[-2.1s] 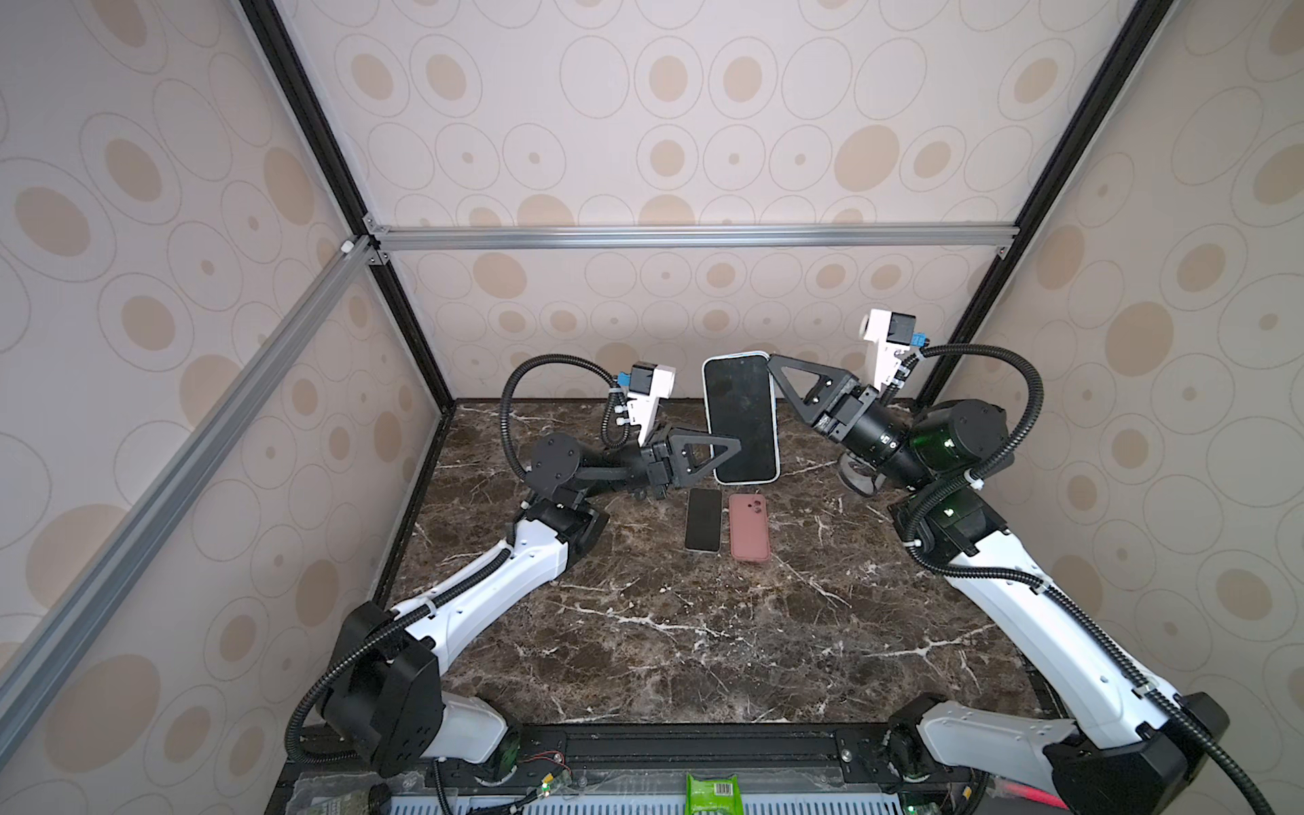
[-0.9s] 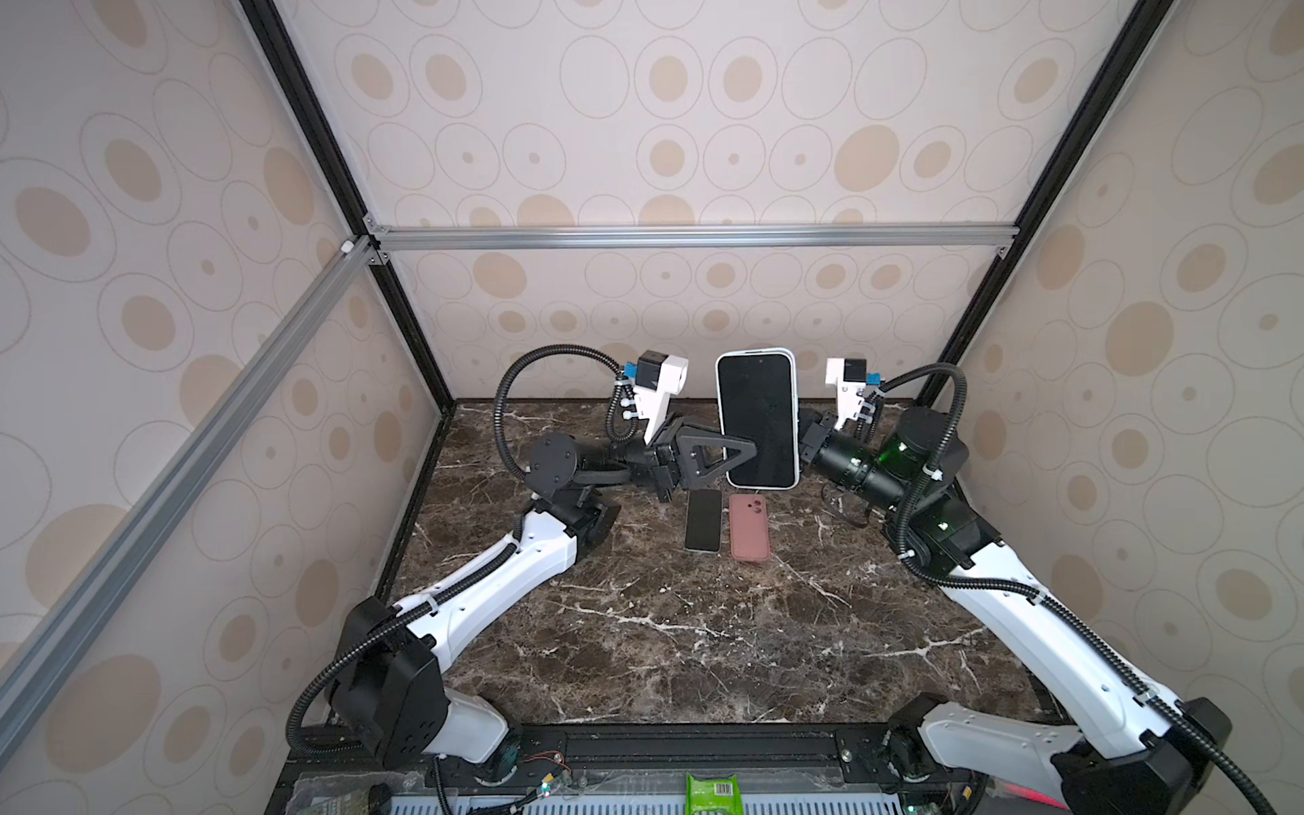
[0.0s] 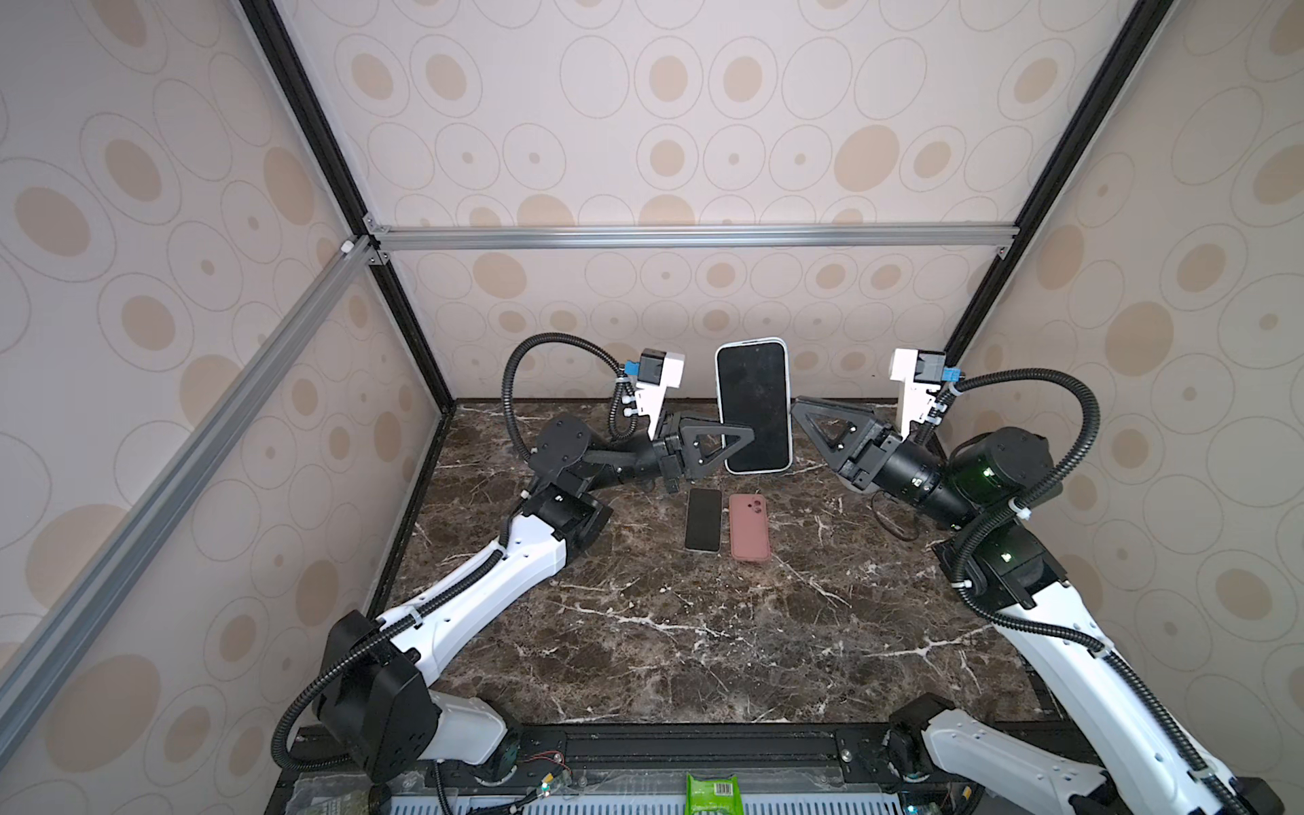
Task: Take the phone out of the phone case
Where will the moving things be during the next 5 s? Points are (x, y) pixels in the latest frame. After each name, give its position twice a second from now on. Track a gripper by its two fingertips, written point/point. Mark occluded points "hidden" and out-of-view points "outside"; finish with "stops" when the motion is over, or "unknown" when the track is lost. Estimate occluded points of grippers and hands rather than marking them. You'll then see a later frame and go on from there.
black-screen smartphone: (754, 405) (752, 405) (753, 409) (752, 408) (750, 407) (751, 407) (754, 414) (757, 421) (755, 426) (739, 458) (718, 511)
light blue phone case: (754, 405) (752, 405) (753, 409) (752, 408) (750, 407) (751, 407) (754, 414) (757, 421) (755, 426) (739, 458) (718, 511)
robot's left gripper: (750, 429)/(750, 432) (750, 430)/(750, 433) (750, 432)/(751, 436) (750, 432)/(751, 436) (750, 434)/(751, 437) (752, 432)/(753, 435) (755, 438)/(756, 441) (755, 445)/(755, 449) (749, 444)/(748, 447) (736, 453)/(740, 455) (704, 508)/(719, 506)
robot's right gripper: (795, 402)/(798, 399) (792, 404)/(795, 402) (795, 407)/(798, 404) (790, 407)/(793, 404) (785, 405)/(790, 403) (782, 402)/(788, 400) (776, 408)/(783, 405) (771, 423)/(773, 416) (762, 429)/(762, 428) (755, 446)/(755, 446) (725, 517)/(726, 517)

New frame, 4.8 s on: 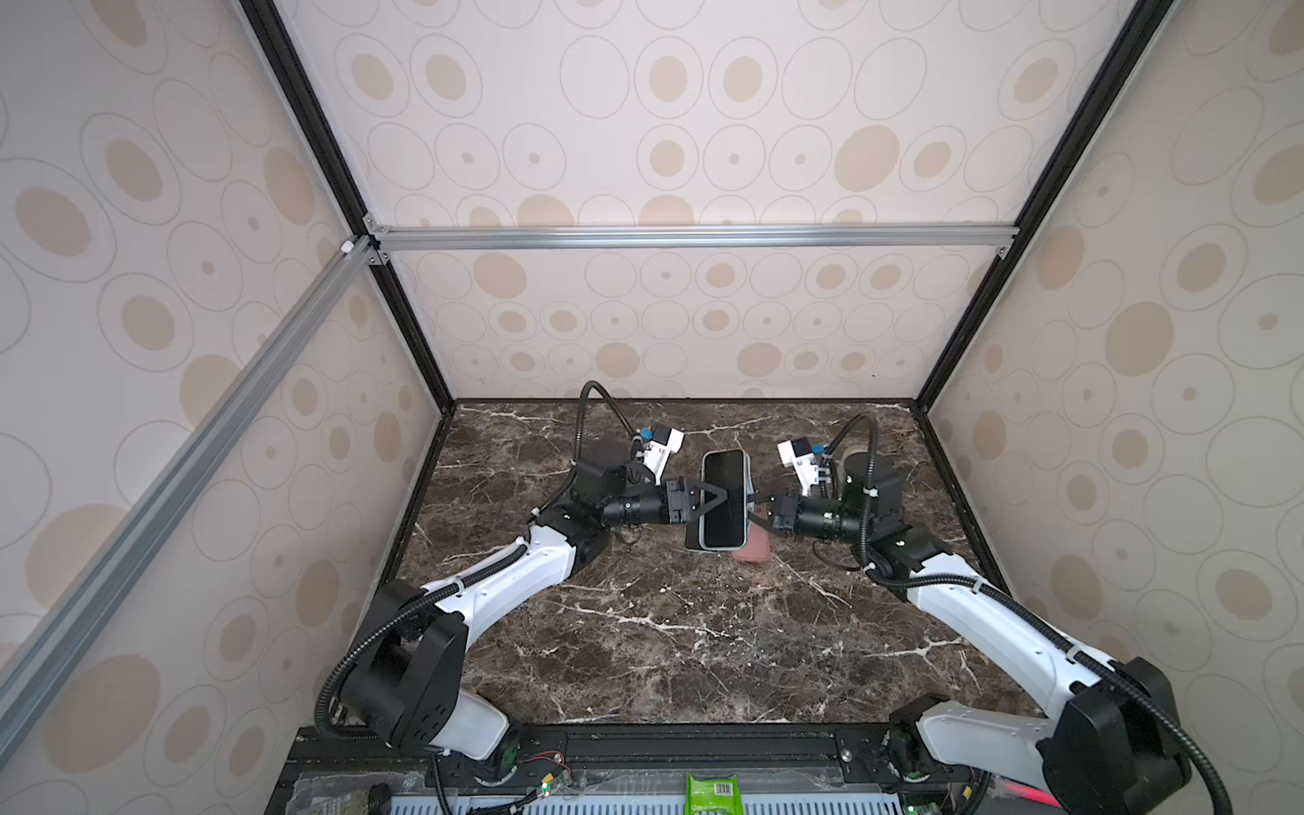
black-screen smartphone: (723, 499) (709, 530) (698, 556) (693, 562) (690, 560) (689, 562) (691, 560) (691, 560) (683, 556) (678, 552) (662, 547)
light blue phone case: (723, 499) (710, 530) (700, 556) (695, 563) (693, 561) (694, 562) (695, 562) (695, 564) (697, 564) (697, 564) (719, 586)
robot's left gripper: (711, 496)/(724, 495) (685, 520)/(708, 518) (665, 534)/(699, 532) (683, 538)/(712, 538) (690, 545)/(711, 545) (691, 544)/(707, 544) (685, 548)/(704, 549) (690, 551)/(704, 551) (684, 549)/(689, 550) (687, 536)/(691, 537) (662, 533)/(667, 533)
robot's right gripper: (736, 503)/(736, 503) (716, 534)/(716, 534) (708, 558)/(708, 559) (703, 566)/(703, 566) (700, 563)/(701, 563) (700, 565)/(700, 565) (701, 563)/(701, 563) (702, 565)/(702, 565) (704, 566)/(704, 566) (707, 568)/(708, 568) (708, 580)/(708, 580)

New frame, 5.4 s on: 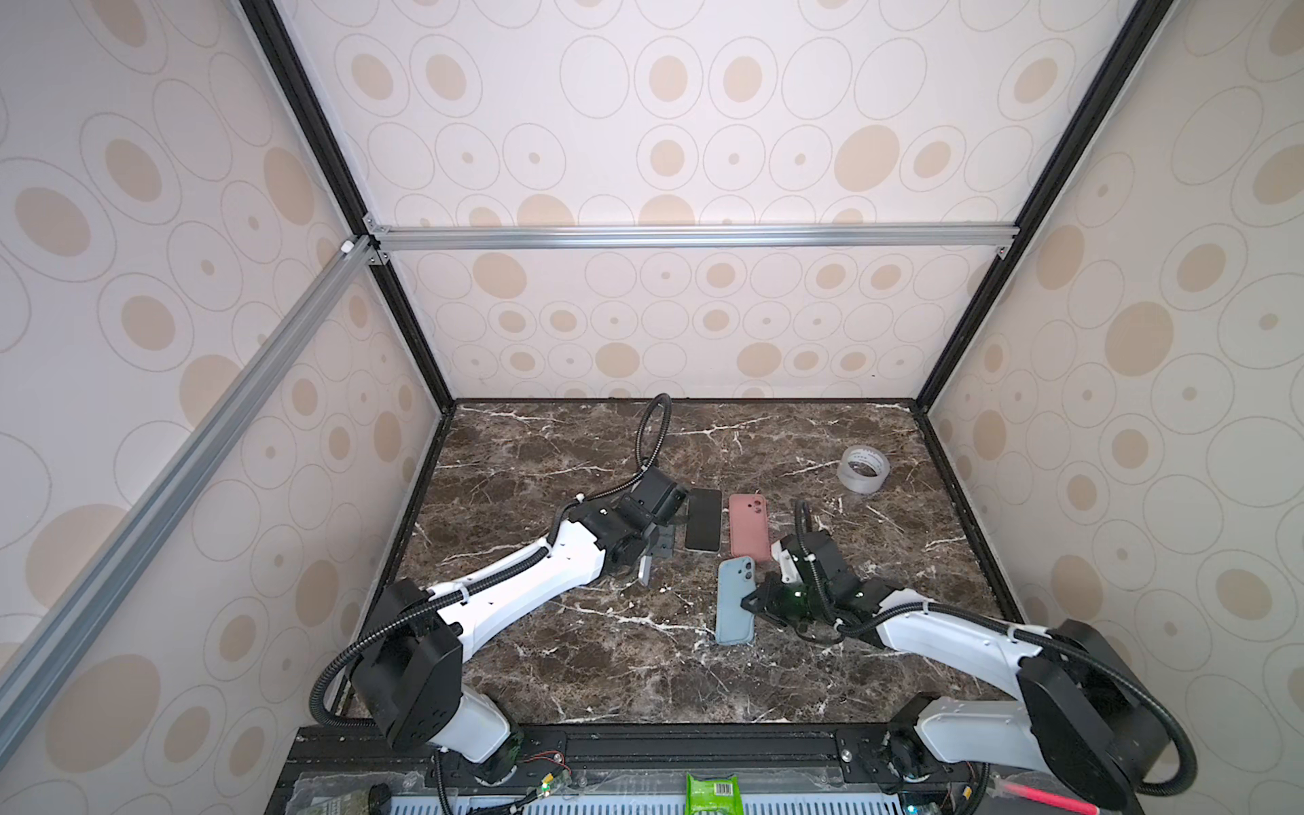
black-screen smartphone: (650, 544) (661, 549) (674, 557) (692, 577) (696, 580) (698, 583) stops
light blue phone case: (736, 601) (748, 611) (758, 619) stops
robot's left gripper: (647, 527)/(652, 528) (657, 531)/(662, 532) (676, 543)/(681, 544) (695, 566)/(700, 567) (697, 569)/(701, 570) (701, 570)/(706, 571) (708, 570)/(717, 572) (708, 573)/(721, 575) (708, 574)/(725, 578) (699, 554)/(738, 561) (620, 502)/(678, 501)
robot's right gripper: (747, 604)/(747, 604) (772, 620)/(773, 621) (770, 610)/(797, 625) (826, 569)/(861, 584) (834, 575)/(871, 590) (837, 578)/(874, 593) (838, 580)/(876, 595) (839, 582)/(876, 597) (839, 585)/(877, 599) (837, 584)/(881, 598) (825, 533)/(876, 544)

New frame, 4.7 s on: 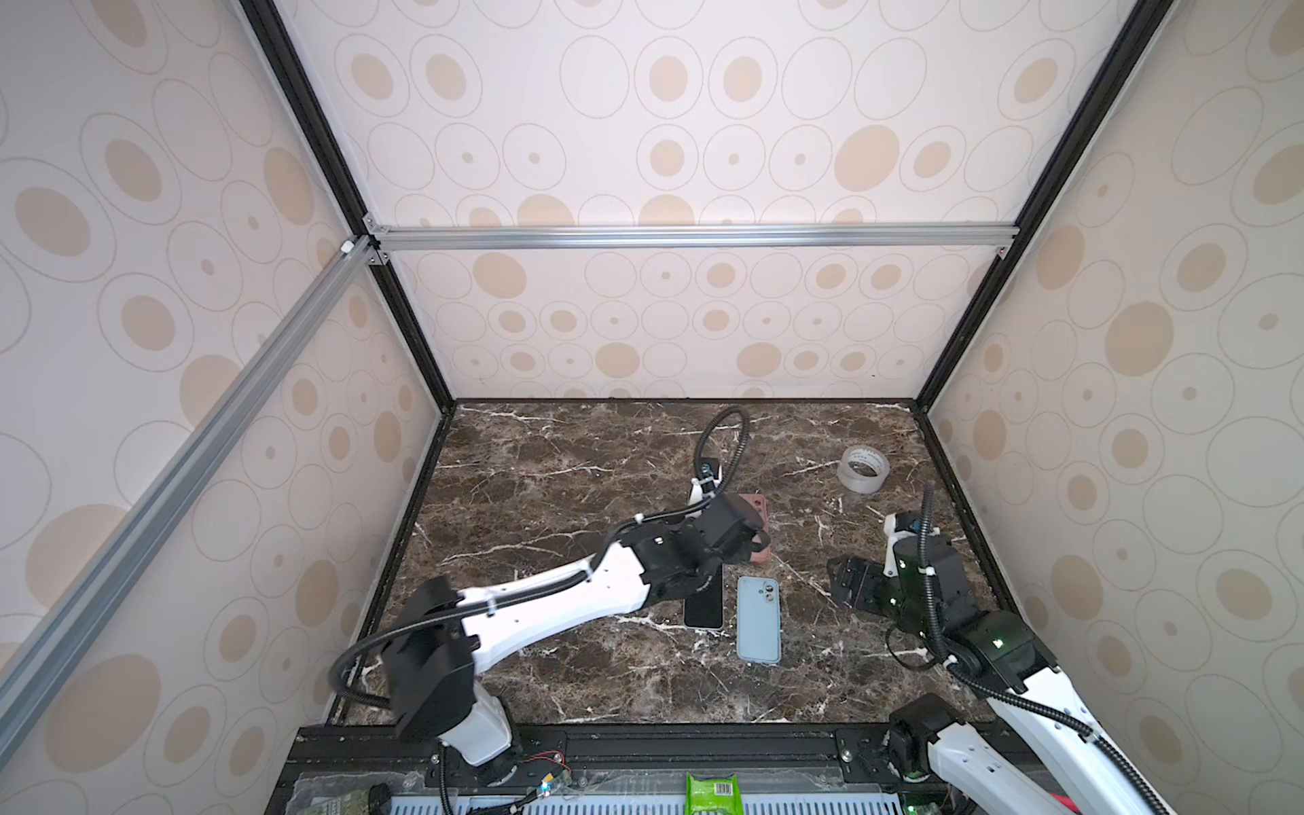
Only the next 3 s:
robot's left gripper: (688, 515)/(740, 520) (559, 510)/(616, 502) (484, 524)/(542, 511) (478, 526)/(534, 517) (475, 513)/(529, 503) stops
robot's right gripper: (836, 562)/(884, 576) (824, 521)/(878, 530) (844, 505)/(898, 506) (852, 508)/(905, 511) (840, 512)/(891, 514) stops

